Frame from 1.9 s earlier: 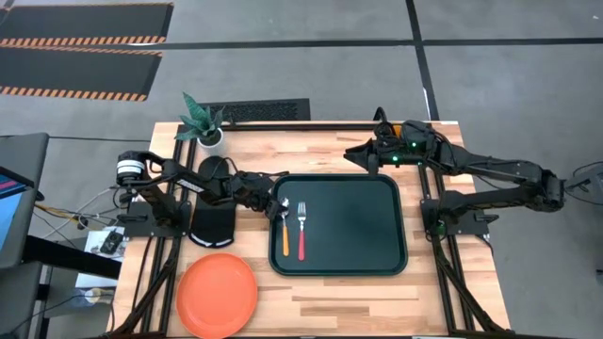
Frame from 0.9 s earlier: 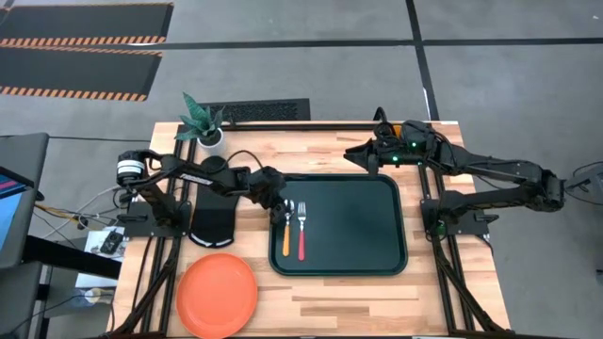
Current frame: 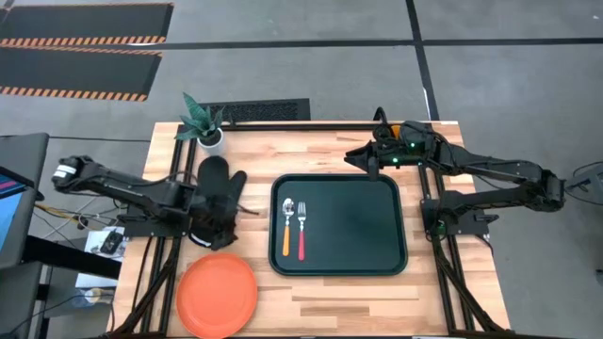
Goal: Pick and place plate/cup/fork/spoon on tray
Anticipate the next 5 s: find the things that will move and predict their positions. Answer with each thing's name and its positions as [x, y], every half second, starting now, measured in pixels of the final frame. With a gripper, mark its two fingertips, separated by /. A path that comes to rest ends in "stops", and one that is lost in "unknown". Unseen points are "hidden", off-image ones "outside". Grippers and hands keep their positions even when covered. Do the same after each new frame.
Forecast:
orange plate: [217, 296] [217, 296] [224, 299] [232, 302] [244, 301] [284, 248] [319, 227] [350, 228] [363, 230] stops
robot's left gripper: [236, 227]/[238, 239] [238, 245]/[236, 258] [240, 253]/[238, 264] [234, 265]/[234, 266] [238, 267]/[238, 267] [257, 221]/[257, 221] [298, 195]/[298, 195] [340, 195]/[340, 195] [343, 199]/[343, 199] stops
robot's right gripper: [344, 159]/[347, 154] [344, 158]/[346, 153] [344, 158]/[346, 153] [344, 158]/[346, 154] [345, 160]/[347, 156] [345, 145]/[346, 142] [369, 130]/[369, 126] [378, 137]/[378, 133] stops

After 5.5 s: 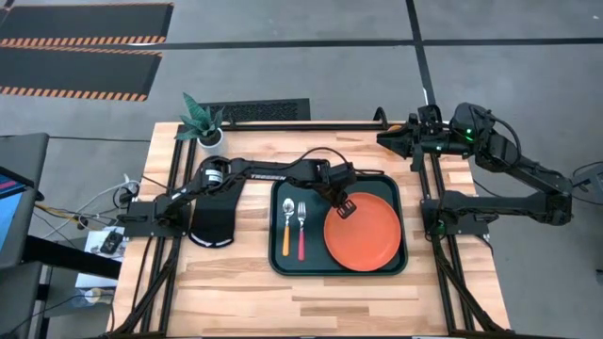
robot's left gripper: [344, 202]/[344, 202] [344, 202]/[346, 204] [342, 196]/[346, 201] [345, 139]/[354, 146] [327, 115]/[336, 123] [303, 96]/[312, 105] [299, 98]/[308, 107] [299, 98]/[308, 108] [299, 100]/[307, 110] [298, 102]/[306, 113] [298, 104]/[305, 115]
robot's right gripper: [378, 140]/[378, 136] [378, 140]/[378, 136] [378, 140]/[378, 136] [382, 130]/[384, 128] [399, 130]/[406, 130] [399, 132]/[406, 132] [392, 133]/[399, 133] [404, 131]/[408, 131] [401, 131]/[401, 131] [388, 137]/[395, 136] [384, 142]/[392, 139]

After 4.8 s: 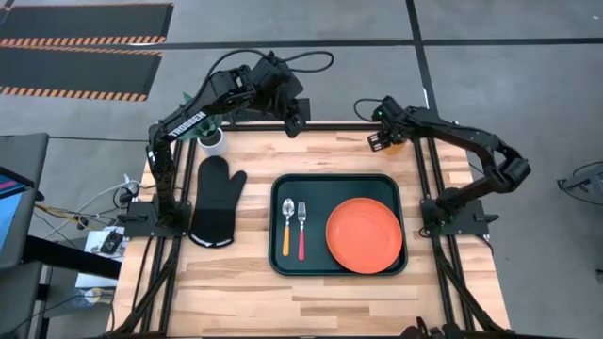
orange cup: [396, 139] [393, 138] hidden hidden hidden [314, 153] [314, 153] [314, 153] [314, 153] [316, 151] [319, 148]
robot's left gripper: [298, 103]/[306, 114] [296, 106]/[303, 117] [287, 110]/[293, 121] [275, 115]/[281, 125] [261, 103]/[268, 113] [260, 100]/[267, 111] [284, 103]/[289, 110] [302, 125]/[306, 133] [308, 129]/[313, 138] [308, 138]/[312, 147] [308, 144]/[309, 145]
robot's right gripper: [383, 140]/[394, 137] [383, 144]/[384, 143] [352, 137]/[352, 137] [316, 143]/[316, 143] [312, 161]/[313, 160] [309, 161]/[313, 151] [345, 138]/[352, 128] [372, 146]/[380, 137] [368, 153]/[376, 144] [368, 158]/[374, 149] [367, 163]/[374, 154]

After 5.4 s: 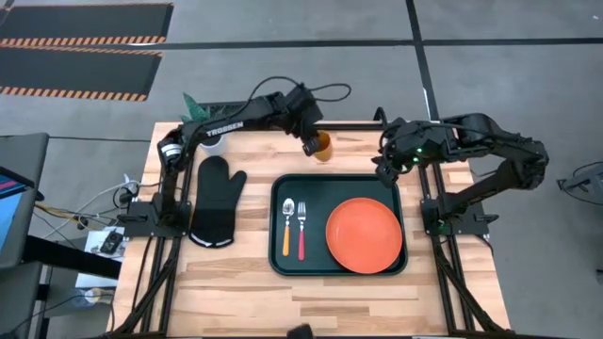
orange cup: [321, 146] [335, 171] [338, 183] [341, 184] stops
robot's left gripper: [319, 136]/[319, 137] [338, 164]/[338, 164] [340, 168]/[340, 168] [341, 173]/[341, 173] [341, 169]/[343, 174] [342, 165]/[346, 177] [339, 145]/[344, 158] [301, 101]/[302, 120] [250, 131]/[254, 145] [234, 160]/[235, 172] [236, 175]/[237, 186]
robot's right gripper: [373, 160]/[380, 152] [385, 157]/[393, 149] [385, 157]/[393, 149] [385, 156]/[393, 149] [385, 156]/[393, 149] [385, 156]/[393, 149] [380, 161]/[386, 151] [394, 141]/[398, 130] [415, 153]/[417, 147] [390, 167]/[390, 162] [380, 181]/[380, 174]

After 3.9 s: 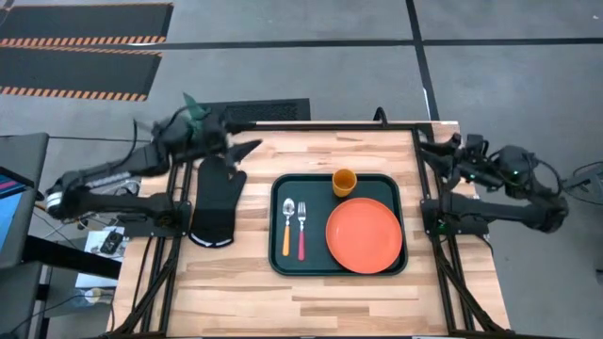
robot's left gripper: [258, 123]/[262, 138] [237, 157]/[239, 169] [235, 173]/[236, 184] [237, 180]/[239, 190] stops
robot's right gripper: [416, 150]/[418, 142] [392, 166]/[393, 160] [381, 178]/[380, 172] [380, 184]/[379, 176] [377, 186]/[378, 178] stops

